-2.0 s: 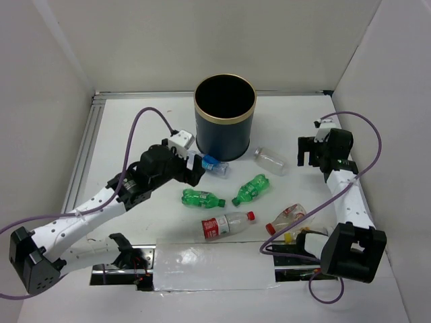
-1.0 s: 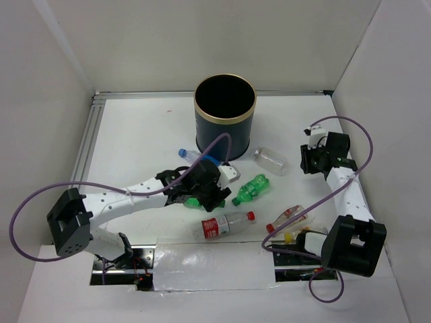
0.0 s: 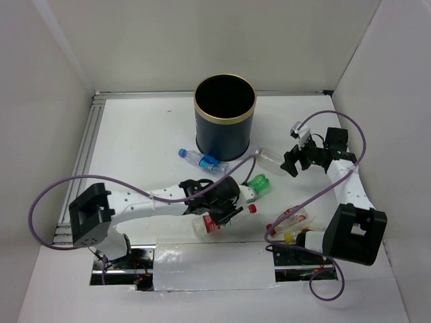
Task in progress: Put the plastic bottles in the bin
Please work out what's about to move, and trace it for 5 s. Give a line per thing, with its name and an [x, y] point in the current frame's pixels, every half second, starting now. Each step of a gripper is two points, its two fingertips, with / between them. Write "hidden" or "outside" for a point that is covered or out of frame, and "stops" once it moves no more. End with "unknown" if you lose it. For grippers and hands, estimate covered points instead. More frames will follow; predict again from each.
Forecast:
large clear bottle with red label: [223, 219] [200, 94] [218, 79] hidden hidden hidden hidden hidden hidden hidden hidden
clear plastic jar: [271, 161] [271, 161] [269, 159] [270, 158] [262, 101] [218, 101] [212, 109] hidden hidden hidden hidden
green bottle: hidden [202, 199] [202, 199] [202, 199] [202, 199] [203, 200] [205, 197] [217, 111] [215, 110] [208, 111] [214, 111]
green bottle: [251, 189] [251, 189] [251, 189] [251, 189] [251, 189] [251, 189] [251, 189] [251, 189] [251, 191] [252, 192] [244, 128]
robot's left gripper: [224, 214]/[228, 221] [197, 90]/[205, 94] [213, 77]/[224, 78] [201, 91]/[222, 99] [200, 161]/[211, 182] [209, 188]/[214, 208] [209, 192]/[212, 206] [214, 92]/[226, 105] [224, 85]/[243, 94] [185, 106]/[188, 105] [187, 163]/[198, 149]
robot's right gripper: [281, 166]/[294, 151] [276, 159]/[284, 143] [266, 163]/[273, 146] [265, 167]/[271, 154] [270, 114]/[278, 96] [219, 103]/[226, 84] [266, 115]/[269, 106] [270, 188]/[270, 167] [256, 191]/[249, 169] [257, 196]/[252, 188] [248, 136]/[249, 120]

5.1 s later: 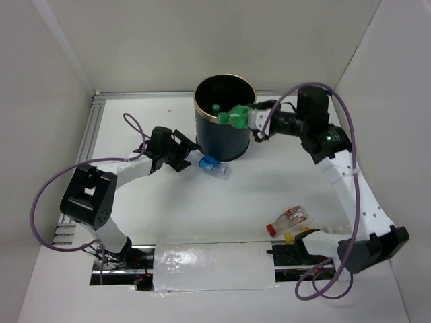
green bottle: [242, 116] [223, 97] [233, 108] [235, 111] hidden [234, 112] stops
clear bottle with blue label: [206, 163] [207, 163] [202, 146] [207, 106] [217, 94] [219, 91] stops
small bottle with red cap: [288, 220] [288, 220] [288, 220] [288, 220] [288, 220] [288, 220] [288, 220] [291, 220] [285, 200] [260, 146] [232, 95]
robot's left gripper: [191, 163]/[200, 148] [204, 170]/[212, 157] [205, 162]/[205, 162] [215, 79]/[215, 79] [218, 100]/[238, 108] [259, 162]/[261, 168] [271, 223]/[275, 241] [274, 217]/[282, 233] [275, 219]/[280, 228] [252, 146]/[260, 155] [214, 92]/[228, 99]
robot's right gripper: [244, 123]/[245, 106] [219, 105]/[225, 81] [275, 131]/[275, 131] [280, 175]/[293, 157] [296, 166]/[309, 156] [306, 168]/[325, 158] [309, 170]/[331, 161] [309, 170]/[331, 161] [317, 166]/[322, 164] [305, 170]/[324, 160] [302, 176]/[318, 160]

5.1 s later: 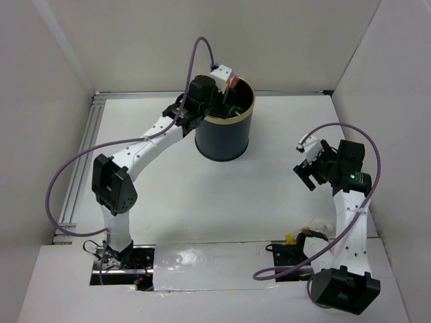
small bottle with red cap: [228, 89] [227, 113] hidden hidden hidden hidden hidden hidden hidden hidden hidden
clear bottle with yellow cap: [309, 233] [309, 233] [309, 233] [309, 233] [309, 232] [291, 212] [259, 161] [240, 93] [236, 108] hidden hidden
robot's left gripper: [210, 96]/[229, 105] [261, 163]/[262, 167] [277, 222]/[279, 234] [292, 228]/[295, 241] [291, 236]/[293, 244] [283, 232]/[286, 241] [249, 169]/[255, 176] [222, 100]/[231, 105] [209, 103]/[230, 113] [205, 115]/[226, 130] [196, 150]/[215, 161]
robot's right gripper: [302, 176]/[319, 160] [322, 174]/[328, 170] [320, 172]/[332, 166] [318, 175]/[332, 168] [316, 177]/[330, 170] [314, 179]/[331, 172] [314, 186]/[334, 179] [316, 193]/[338, 185] [327, 199]/[349, 188] [329, 221]/[346, 207] [344, 205]/[349, 201]

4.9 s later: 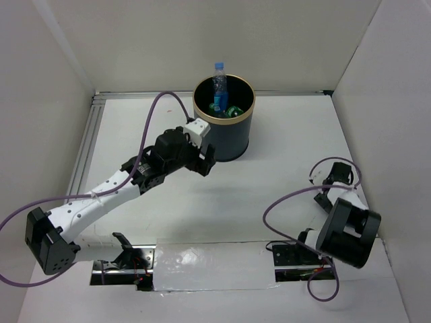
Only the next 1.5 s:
clear bottle with blue-and-white cap: hidden [327, 134] [237, 96] [212, 101]
robot's left gripper: [196, 148]/[215, 160] [192, 169]/[211, 178] [189, 174]/[207, 182] [190, 179]/[208, 186]
robot's right gripper: [339, 216]/[352, 205] [319, 149]/[327, 141] [228, 101]/[231, 89] [224, 95]/[237, 78]

